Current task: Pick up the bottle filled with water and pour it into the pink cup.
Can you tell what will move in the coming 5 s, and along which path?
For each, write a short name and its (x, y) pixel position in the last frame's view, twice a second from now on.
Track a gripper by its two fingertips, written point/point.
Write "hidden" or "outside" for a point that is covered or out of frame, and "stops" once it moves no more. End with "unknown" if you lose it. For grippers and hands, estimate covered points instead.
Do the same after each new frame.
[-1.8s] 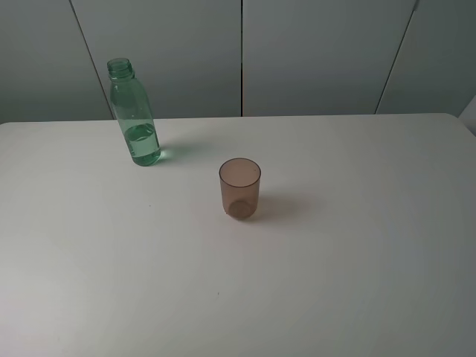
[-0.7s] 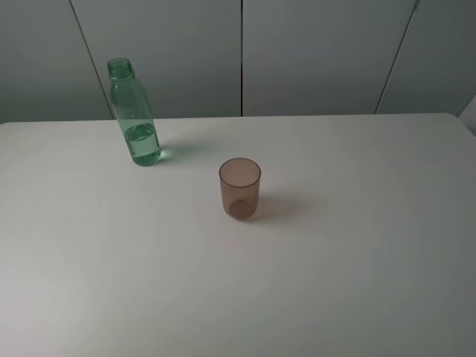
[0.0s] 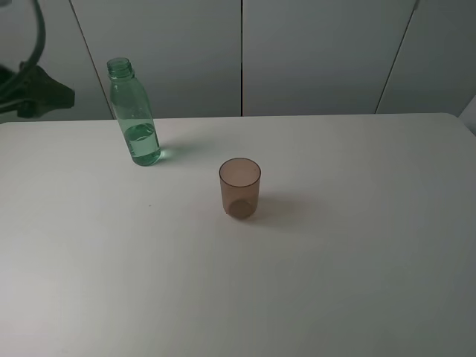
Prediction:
black robot gripper: (74, 97)/(31, 68) (82, 148)/(20, 124) (99, 161)/(34, 140) (117, 162)/(54, 143) (128, 149)/(69, 133) (138, 144)/(83, 129) (148, 141)/(96, 126) (153, 132)/(104, 119) (157, 130)/(109, 117) (161, 128)/(114, 116) (166, 126)/(119, 114)

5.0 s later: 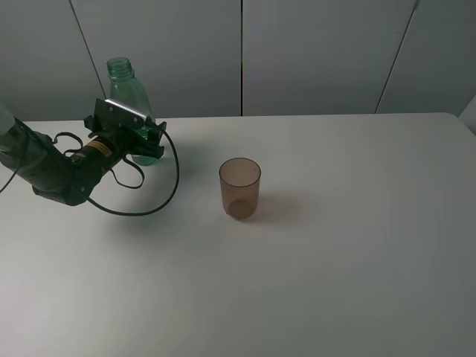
green transparent bottle: (135, 115) (138, 112) (156, 90) (174, 69) (194, 60) (208, 83) (217, 102) (219, 114) (222, 123) stops
black robot gripper: (166, 126)/(119, 114) (164, 123)/(123, 114) (180, 104)/(142, 88) (196, 86)/(161, 63) (213, 79)/(183, 46) (216, 101)/(208, 64) (218, 118)/(224, 79) (218, 127)/(228, 89) (220, 134)/(232, 97) (222, 128)/(235, 91) (222, 130)/(238, 94)

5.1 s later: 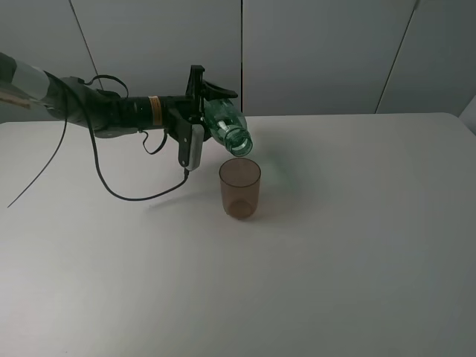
green transparent bottle: (225, 123) (225, 118) (224, 113) (224, 109) (224, 109) (223, 107) (222, 101) (222, 101) (225, 105) (227, 104) (228, 102)
black robot gripper: (222, 131)/(238, 95) (221, 125)/(238, 91) (221, 119)/(239, 87) (220, 115)/(239, 84) (220, 115)/(239, 84) (220, 113)/(239, 82) (219, 106)/(239, 76) (219, 105)/(240, 76) (222, 108)/(243, 81) (225, 105)/(247, 81) (227, 103)/(249, 80)

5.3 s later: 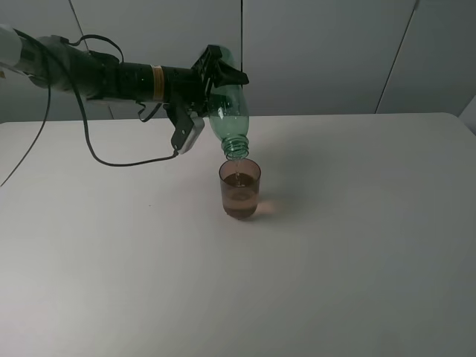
green transparent bottle: (228, 102) (230, 102) (231, 96) (228, 97) (227, 97) (228, 98) (217, 64) (195, 39) (132, 58) (111, 81) (115, 92)
black robot gripper: (227, 102)/(249, 80) (233, 103)/(253, 83) (235, 96)/(255, 77) (233, 98)/(254, 79) (231, 97)/(253, 80) (231, 100)/(250, 79) (231, 79)/(220, 59) (219, 64)/(183, 48) (160, 75)/(119, 70) (139, 93)/(97, 89) (141, 102)/(101, 97)

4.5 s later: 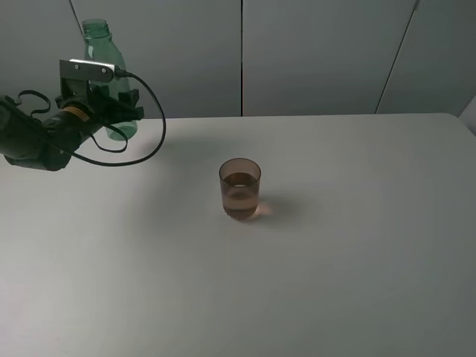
green transparent bottle: (110, 82) (115, 92) (119, 101) (120, 102) (120, 102) (118, 102) stops
black robot gripper: (138, 94)/(97, 89) (141, 102)/(101, 98) (144, 109)/(104, 104) (145, 110)/(105, 105) (146, 111)/(103, 106) (148, 113)/(100, 106) (150, 116)/(98, 107) (147, 128)/(92, 118) (144, 141)/(85, 131) (112, 124)/(57, 104) (80, 108)/(28, 77)

